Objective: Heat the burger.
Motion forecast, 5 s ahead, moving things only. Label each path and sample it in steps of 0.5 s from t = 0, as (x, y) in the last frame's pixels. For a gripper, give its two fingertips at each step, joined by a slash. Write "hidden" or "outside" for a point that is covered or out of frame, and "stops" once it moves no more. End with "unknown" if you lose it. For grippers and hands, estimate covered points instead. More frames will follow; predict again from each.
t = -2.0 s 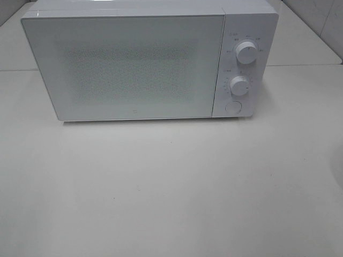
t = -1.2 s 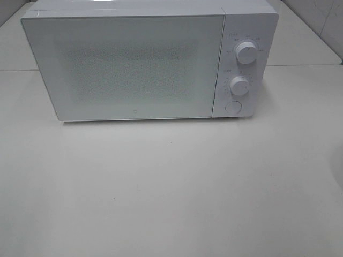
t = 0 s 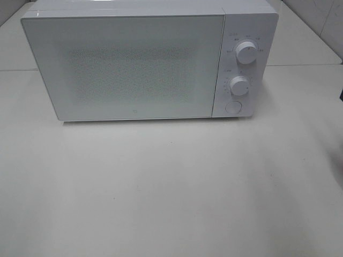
black robot gripper: (340, 98)/(342, 90) (308, 116)/(324, 89) (288, 122)/(293, 105) (272, 119)/(275, 114) (254, 124)/(256, 121) (242, 122)/(242, 119) (233, 118)/(233, 115) (230, 115)/(230, 112) (229, 112)/(229, 109) (229, 109)/(229, 107) (228, 108)/(228, 105)

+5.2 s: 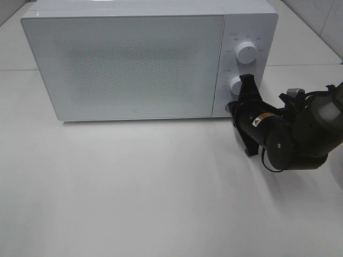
white microwave door: (130, 70) (130, 70) (130, 70) (122, 90) (97, 107) (82, 118) stops
black robot gripper: (228, 108)/(228, 105) (227, 109)/(227, 106) (227, 109)/(227, 106) (227, 108)/(227, 105) (227, 108)/(227, 105) (228, 108)/(228, 105) (230, 108)/(230, 106) (237, 111)/(237, 108) (249, 133)/(249, 129) (268, 175)/(267, 168) (307, 180)/(303, 171)

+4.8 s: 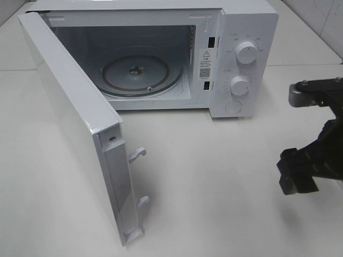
pink plate: hidden hidden hidden hidden hidden hidden hidden hidden hidden (337, 163) (310, 162)
black robot gripper: (286, 193)/(282, 183) (339, 161)/(334, 152) (339, 177)/(335, 168) (339, 189)/(335, 181) (336, 189)/(332, 181) outside outside outside outside (326, 174)/(322, 161) (302, 173)/(298, 162)

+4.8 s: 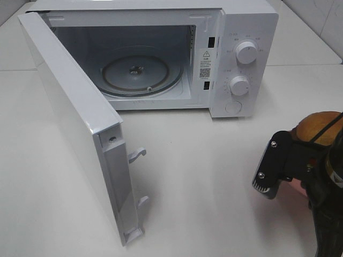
pink plate: (330, 163) (281, 159) (237, 154) (203, 141) (175, 127) (158, 110) (148, 100) (140, 90) (135, 84) (127, 76) (122, 70)
burger: (319, 142) (266, 137) (217, 132) (182, 122) (153, 110) (139, 93) (131, 83) (126, 74) (121, 68) (114, 60) (107, 55)
black robot gripper: (311, 174)/(308, 162) (288, 173)/(284, 163) (265, 170)/(262, 162) (241, 159)/(238, 151) (210, 143)/(207, 135) (187, 122)/(184, 114) (173, 109)/(171, 102) (163, 97)/(161, 91) (155, 89)/(153, 83) (146, 80)/(143, 74) (139, 74)/(138, 68)

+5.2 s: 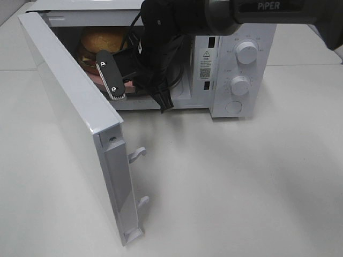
pink plate: (121, 69) (123, 67) (129, 64) (132, 66) (135, 68) stops
burger: (105, 53) (111, 52) (117, 48) (121, 50) (125, 52) stops
black robot gripper: (137, 72)/(136, 66) (138, 71)/(137, 65) (143, 69)/(141, 63) (146, 71)/(144, 65) (148, 73)/(146, 67) (149, 75)/(147, 67) (148, 77)/(145, 65) (148, 79)/(144, 63) (149, 87)/(145, 63) (151, 96)/(147, 63) (163, 111)/(159, 77)

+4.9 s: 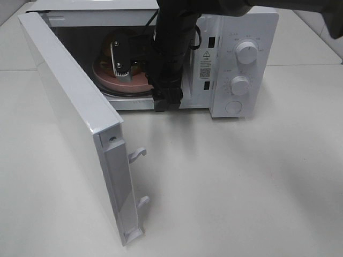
black robot gripper: (160, 109)/(155, 75) (177, 119)/(174, 87) (220, 146)/(212, 104) (260, 170)/(255, 117) (300, 149)/(314, 123) outside outside outside outside outside outside

